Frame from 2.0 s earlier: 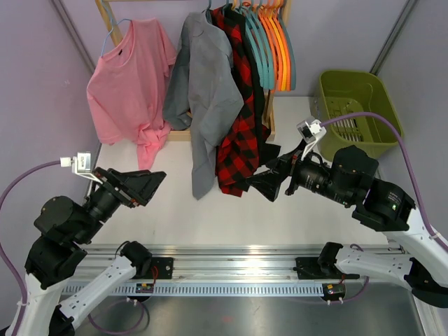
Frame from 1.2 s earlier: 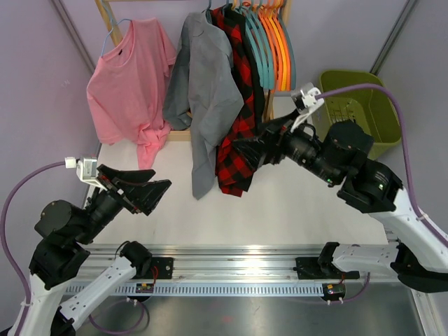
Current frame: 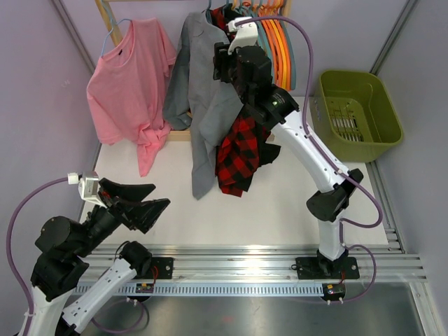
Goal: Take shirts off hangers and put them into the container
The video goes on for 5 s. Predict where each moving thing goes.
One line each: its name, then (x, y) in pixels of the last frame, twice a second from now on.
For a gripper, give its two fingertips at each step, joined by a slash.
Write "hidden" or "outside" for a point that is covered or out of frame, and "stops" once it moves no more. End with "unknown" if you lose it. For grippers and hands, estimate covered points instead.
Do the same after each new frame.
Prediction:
grey shirt: (204, 97) (201, 96) (198, 92) (212, 119) (238, 163) (245, 197) (235, 208) (235, 209) (234, 207) (225, 196) (216, 195)
teal plastic hanger: (209, 36) (202, 38) (194, 34) (205, 71) (232, 138) (233, 188) (222, 202) (221, 203) (220, 203) (200, 185) (187, 186)
red and black plaid shirt: (234, 108) (234, 108) (233, 107) (230, 102) (231, 95) (237, 94) stops
robot's left gripper: (154, 185)/(168, 198) (151, 187)/(164, 201) (148, 189)/(161, 204) (142, 188)/(156, 202) (141, 163)/(163, 175) (176, 152)/(191, 181) (192, 155)/(199, 191) (211, 155)/(213, 189) (217, 185)/(216, 186) (197, 159)/(197, 160) (176, 167)/(176, 168)
robot's right gripper: (215, 59)/(232, 56) (221, 57)/(223, 57) (213, 48)/(215, 47) (215, 55)/(217, 54) (295, 163)/(297, 160) (279, 189)/(280, 186) (269, 194)/(269, 191) (268, 196)/(268, 193) (269, 196)/(270, 193) (267, 205)/(271, 180) (261, 190)/(261, 190)

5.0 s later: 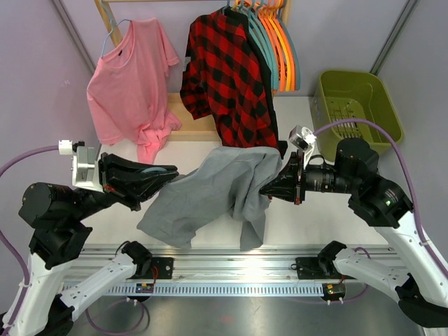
grey shirt: (215, 195) (204, 193) (208, 202) (198, 219) stops
teal plastic hanger: (186, 186) (159, 177) (168, 148) (178, 124) (198, 177) (207, 204) (208, 195) (213, 165) (187, 96) (172, 54) (190, 34)
robot's left gripper: (176, 168)/(176, 169) (136, 157)/(137, 158) (123, 155)/(124, 156) (139, 124)/(140, 125) (189, 174)/(189, 175) (207, 181)/(206, 182) (206, 177)/(205, 179) (140, 135)/(164, 148) (124, 170)/(150, 170) (132, 181)/(155, 180) (136, 183)/(158, 182)
robot's right gripper: (260, 189)/(260, 189) (292, 162)/(292, 162) (291, 168)/(291, 168) (233, 218)/(233, 218) (274, 190)/(294, 177) (267, 202)/(282, 182) (246, 207)/(247, 205) (249, 184)/(251, 182) (204, 114)/(207, 113) (185, 81)/(188, 80) (201, 55)/(204, 55)

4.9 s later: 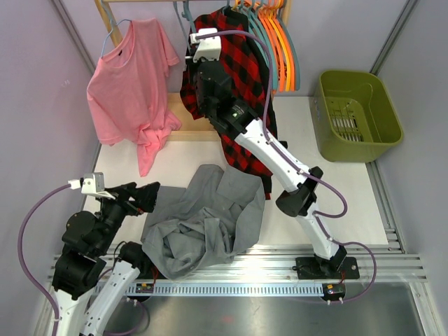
grey shirt: (202, 220) (202, 220) (202, 220) (200, 218) (198, 216) (196, 214) (188, 203) (196, 191) (226, 199) (275, 185) (330, 151)
teal plastic hanger: (190, 34) (189, 35) (194, 40) (196, 41) (198, 41) stops
robot's left gripper: (136, 183)/(158, 182) (137, 183)/(159, 182) (138, 184)/(159, 184) (133, 186)/(155, 185) (134, 185)/(155, 183) (134, 189)/(155, 187) (136, 189)/(158, 187) (137, 189)/(159, 187) (144, 187)/(165, 185) (157, 182)/(176, 182) (165, 176)/(183, 178)
robot's right gripper: (197, 57)/(200, 57) (201, 61)/(204, 61) (187, 83)/(214, 76) (200, 183)/(224, 168) (197, 254)/(217, 238) (189, 237)/(211, 226) (171, 220)/(193, 213) (200, 197)/(200, 197) (249, 209)/(249, 209) (318, 163)/(318, 163) (377, 95)/(377, 95)

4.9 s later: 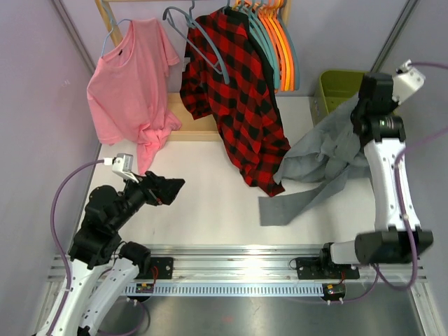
grey shirt: (327, 159) (352, 92) (378, 50) (384, 56) (372, 79) (352, 113) (354, 114) stops
robot's left gripper: (165, 177)/(183, 179) (164, 174)/(183, 177) (163, 170)/(182, 173) (167, 164)/(186, 166) (168, 168)/(184, 169) (167, 173)/(182, 175) (171, 176)/(185, 179) (169, 179)/(184, 183) (169, 177)/(184, 182) (166, 175)/(182, 181) (160, 179)/(177, 185)
robot's right gripper: (377, 108)/(377, 108) (392, 27)/(392, 27) outside outside (413, 28)/(413, 28) (349, 112)/(358, 119) (354, 77)/(375, 92) (302, 98)/(326, 102) (268, 99)/(286, 91) (241, 72)/(262, 67) (234, 71)/(257, 69)

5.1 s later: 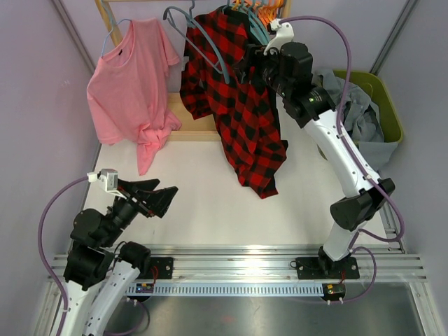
teal plastic hanger: (200, 42) (200, 42) (200, 43) (199, 43) (175, 46) (169, 45) stops
red and black plaid shirt: (237, 99) (228, 98) (227, 98) (223, 96) (232, 112) (241, 156) (237, 187) (230, 196) (223, 205) (210, 197) (195, 195)
teal plastic hanger: (226, 36) (218, 32) (216, 33) (209, 32) (227, 56) (239, 137) (228, 195) (218, 203) (207, 211) (193, 201) (163, 192)
robot's left gripper: (159, 180)/(176, 186) (155, 183)/(172, 189) (154, 184)/(171, 190) (151, 184)/(169, 190) (151, 184)/(168, 190) (153, 178)/(172, 183) (166, 170)/(182, 190) (204, 179)/(199, 206) (205, 195)/(205, 196) (182, 175)/(182, 176) (151, 171)/(152, 172)
robot's right gripper: (233, 67)/(252, 65) (227, 50)/(229, 49) (227, 50)/(229, 50) (226, 45)/(228, 44) (235, 76)/(238, 75) (260, 154)/(262, 152) (255, 207)/(256, 205) (250, 208)/(250, 207) (242, 207)/(242, 205) (245, 211)/(249, 192) (247, 194)/(247, 194)

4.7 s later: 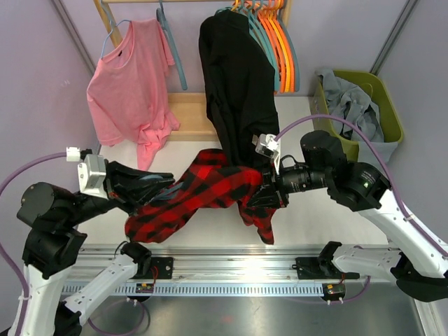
red and black plaid shirt: (205, 194) (189, 195) (196, 206) (203, 215) (208, 220) stops
teal plastic hanger: (188, 197) (151, 189) (132, 152) (167, 157) (204, 173) (208, 183) (203, 186) (198, 190) (219, 140) (220, 70) (209, 41)
robot's left gripper: (173, 176)/(174, 177) (130, 164)/(131, 165) (110, 151)/(111, 151) (129, 136)/(130, 136) (185, 153)/(185, 153) (197, 159)/(197, 160) (198, 168)/(198, 169) (201, 159)/(196, 177) (113, 135)/(142, 142) (110, 160)/(138, 159) (114, 165)/(141, 164)
robot's right gripper: (247, 203)/(247, 200) (252, 182)/(252, 182) (247, 183)/(247, 183) (236, 202)/(243, 196) (266, 170)/(290, 155) (263, 185)/(281, 163) (244, 200)/(252, 182) (237, 201)/(238, 199) (256, 168)/(258, 166) (233, 101)/(235, 100) (216, 60)/(219, 59)

